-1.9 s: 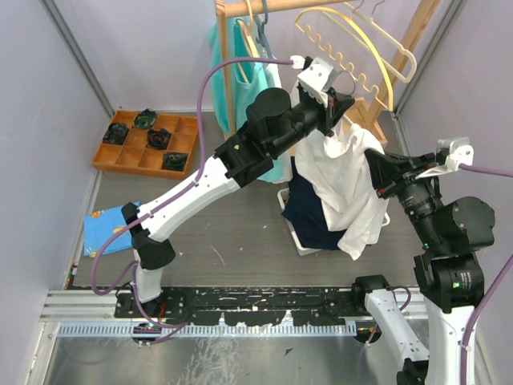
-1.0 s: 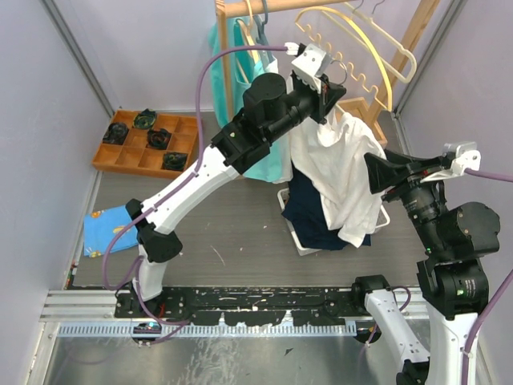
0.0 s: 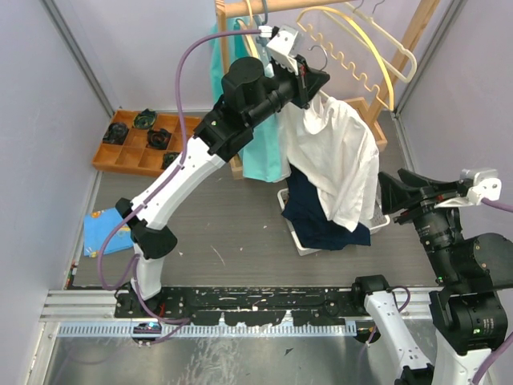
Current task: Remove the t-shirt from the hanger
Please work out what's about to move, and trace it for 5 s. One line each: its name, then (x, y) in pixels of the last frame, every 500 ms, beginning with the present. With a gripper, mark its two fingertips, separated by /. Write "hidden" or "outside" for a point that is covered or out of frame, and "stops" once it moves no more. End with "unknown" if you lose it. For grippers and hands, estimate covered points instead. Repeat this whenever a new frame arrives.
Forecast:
plain white t-shirt: (332, 155) (332, 156) (332, 156) (335, 163) (333, 167) (330, 172) (329, 171) (330, 168) (330, 167) (331, 166) (334, 171)
cream plastic hanger: (320, 99) (321, 100) (321, 102) (321, 103) (321, 108) (322, 115) (321, 113) (321, 109) stops
robot's left gripper: (328, 74)/(328, 74) (331, 78)/(331, 78) (330, 79)/(330, 79) (328, 78)/(328, 78) (329, 87)/(329, 87) (334, 94)/(334, 94) (332, 89)/(332, 89) (330, 87)/(330, 87) (332, 88)/(332, 88) (329, 82)/(329, 82) (327, 81)/(327, 81)
robot's right gripper: (382, 168)/(400, 165) (363, 170)/(375, 167) (368, 173)/(368, 173) (377, 212)/(377, 212) (377, 201)/(392, 200) (363, 177)/(377, 174) (365, 177)/(366, 177) (361, 187)/(372, 183) (360, 178)/(361, 178) (370, 204)/(370, 204) (377, 219)/(377, 219)

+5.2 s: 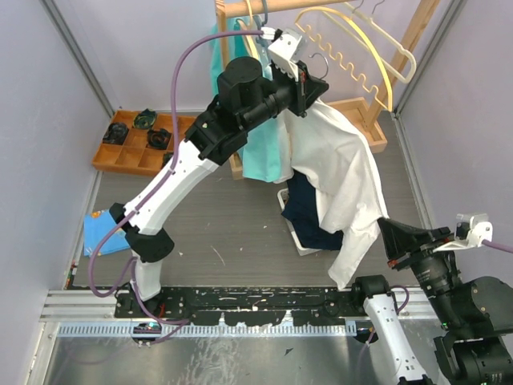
plain white t-shirt: (337, 174) (337, 172) (334, 178) (331, 177) (329, 182) (323, 189) (319, 190) (320, 191) (322, 191) (325, 190) (326, 190)
cream plastic hanger: (320, 107) (324, 118) (325, 115) (324, 113) (328, 127) (332, 143) (335, 148) (341, 152) (347, 153) (353, 154) (357, 154)
robot's left gripper: (327, 83)/(327, 83) (328, 97)/(328, 97) (324, 85)/(324, 85) (332, 79)/(332, 79) (347, 102)/(347, 102) (343, 114)/(343, 114) (348, 117)/(348, 117) (356, 125)/(356, 125) (347, 116)/(363, 132) (320, 123)/(340, 145) (345, 133)/(358, 150)
robot's right gripper: (383, 213)/(383, 213) (387, 174)/(387, 174) (374, 201)/(374, 201) (372, 203)/(378, 203) (382, 165)/(396, 162) (365, 162)/(382, 158) (357, 173)/(373, 169) (360, 174)/(365, 173) (365, 174)/(367, 173) (374, 172)/(375, 172) (376, 170)/(377, 170)

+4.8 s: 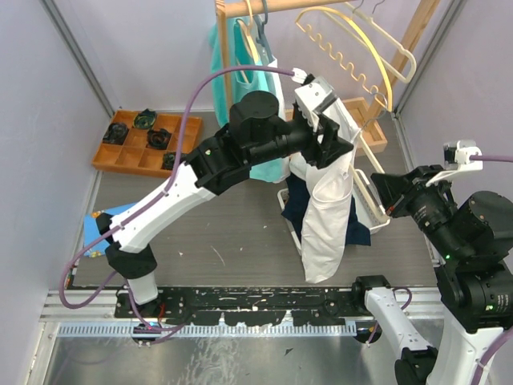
plain white t-shirt: (326, 190) (327, 190) (327, 186) (324, 180) (321, 179) (320, 179) (317, 162) (318, 139) (332, 175) (331, 191) (329, 205)
cream plastic hanger: (357, 154) (358, 153) (362, 157) (369, 171) (387, 180) (404, 157) (394, 139) (404, 137) (420, 134) (420, 131) (418, 128)
robot's left gripper: (341, 127)/(355, 145) (347, 140)/(355, 150) (349, 131)/(349, 131) (326, 86)/(326, 86) (322, 85)/(322, 85) (342, 98)/(342, 98) (341, 75)/(341, 75) (342, 48)/(342, 48) (363, 96)/(363, 96) (349, 168)/(349, 168) (307, 195)/(307, 195)
robot's right gripper: (375, 170)/(377, 170) (377, 169)/(379, 169) (378, 168)/(380, 168) (387, 197)/(389, 196) (405, 226)/(407, 225) (410, 185)/(412, 185) (404, 171)/(405, 171) (410, 170)/(412, 170) (423, 169)/(425, 170) (427, 169)/(429, 170) (422, 164)/(424, 164)

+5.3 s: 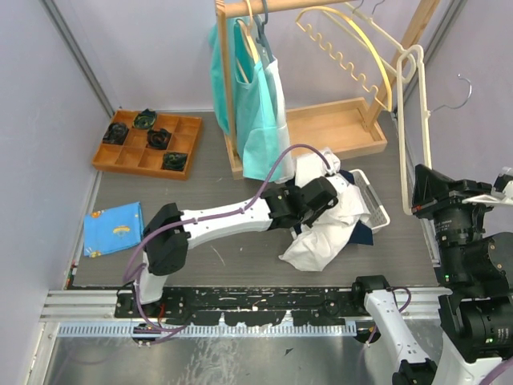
cream plastic hanger: (417, 127) (422, 121) (402, 115) (370, 101) (344, 69) (331, 48) (325, 44) (331, 44) (329, 40) stops
robot's left gripper: (314, 212)/(314, 212) (325, 228)/(326, 229) (315, 197)/(332, 214) (288, 163)/(315, 188) (261, 157)/(289, 182) (247, 155)/(275, 179) (240, 152)/(269, 173) (241, 149)/(272, 170) (222, 141)/(255, 159) (212, 145)/(246, 158) (197, 143)/(230, 155)
robot's right gripper: (422, 161)/(424, 161) (429, 160)/(431, 161) (411, 152)/(412, 152) (382, 129)/(384, 130) (358, 89)/(360, 90) (345, 63)/(346, 63) (337, 58)/(339, 58) (351, 49)/(367, 50) (333, 63)/(349, 60) (275, 84)/(291, 81) (269, 82)/(285, 80)

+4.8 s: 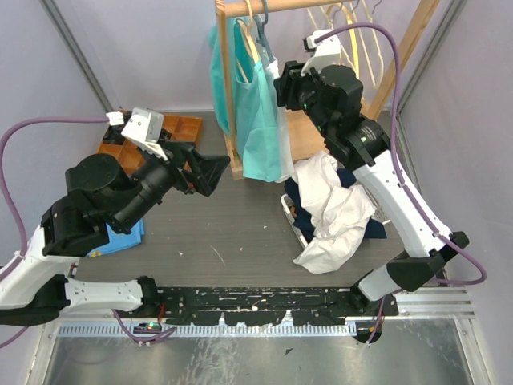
white t-shirt with blue print: (271, 108) (271, 108) (273, 107) (277, 105) (293, 105) (300, 108) (324, 123) (328, 134) (331, 145) stops
blue-grey hanger: (263, 40) (263, 40) (262, 40) (264, 39) (286, 37) (299, 45) (335, 62) (341, 79) (345, 96) stops
robot's left gripper: (198, 143)/(231, 155) (201, 145)/(234, 157) (201, 145)/(234, 157) (203, 145)/(236, 157) (215, 139)/(250, 153) (228, 108)/(266, 123) (264, 76)/(304, 91) (290, 68)/(328, 84) (301, 69)/(334, 82) (323, 76)/(323, 76) (320, 89)/(335, 102)
robot's right gripper: (275, 80)/(291, 78) (267, 80)/(281, 78) (269, 75)/(273, 74) (271, 65)/(276, 64) (293, 62)/(298, 61) (308, 77)/(313, 76) (349, 106)/(354, 104) (364, 133)/(369, 131) (362, 140)/(366, 138) (359, 140)/(364, 138) (354, 130)/(359, 129)

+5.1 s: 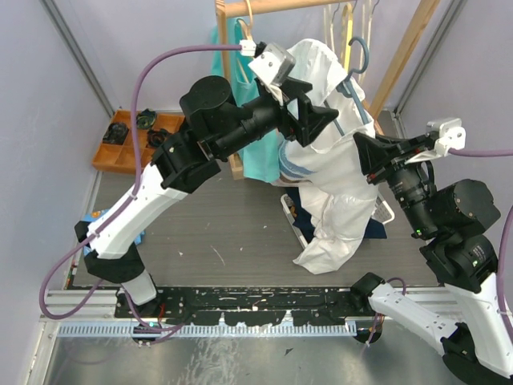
white t-shirt with blue print: (329, 143) (327, 149) (327, 151) (327, 152) (323, 149) (319, 145) (319, 144) (321, 149) (317, 153) (310, 159) (306, 167)
blue-grey hanger: (343, 93) (337, 99) (335, 102) (335, 102) (326, 96) (315, 90) (309, 87) (312, 89) (316, 90) (316, 93) (320, 129)
teal t-shirt: (248, 104) (248, 104) (248, 104) (248, 104) (246, 106) (243, 107) (240, 109) (238, 108) (237, 108) (236, 110) (239, 103)
robot's left gripper: (314, 86)/(339, 110) (317, 61)/(349, 96) (335, 67)/(362, 96) (346, 79)/(349, 83) (334, 70)/(334, 70) (321, 57)/(321, 57) (318, 57)/(318, 57) (305, 45)/(305, 45) (302, 42)/(302, 42) (303, 46)/(303, 46) (322, 95)/(322, 95)
robot's right gripper: (355, 130)/(359, 128) (349, 136)/(353, 134) (347, 139)/(351, 137) (347, 139)/(352, 138) (348, 141)/(369, 134) (359, 172)/(380, 166) (354, 183)/(357, 182) (380, 199)/(380, 199) (375, 208)/(376, 208) (378, 196)/(390, 200) (389, 153)/(409, 155)

